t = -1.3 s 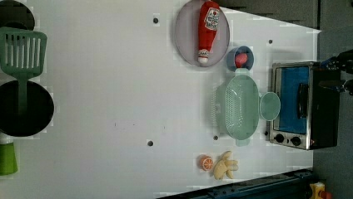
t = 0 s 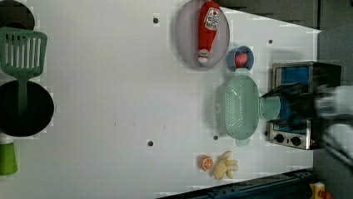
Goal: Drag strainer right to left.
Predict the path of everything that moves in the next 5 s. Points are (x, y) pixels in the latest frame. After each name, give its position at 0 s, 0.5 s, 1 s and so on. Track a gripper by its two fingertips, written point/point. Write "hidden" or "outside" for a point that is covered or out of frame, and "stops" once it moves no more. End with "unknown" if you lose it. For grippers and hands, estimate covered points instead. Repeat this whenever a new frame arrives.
green plastic strainer: (239, 107) (239, 107) (237, 107) (233, 107) (218, 105) (198, 104) (179, 105) (168, 107) (149, 110) (135, 113) (134, 114)
black robot gripper: (260, 97)/(266, 123) (236, 97)/(240, 120) (224, 97)/(226, 119) (221, 97)/(223, 118) (205, 95)/(208, 118) (183, 94)/(187, 117) (162, 94)/(167, 117) (147, 93)/(151, 119) (126, 93)/(130, 120) (113, 98)/(115, 127) (142, 98)/(149, 128)

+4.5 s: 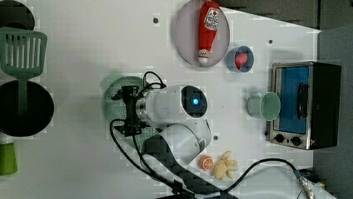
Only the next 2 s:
black robot gripper: (111, 98)/(114, 127) (141, 98)/(148, 128) (227, 82)/(233, 113) (322, 59)/(325, 91) outside

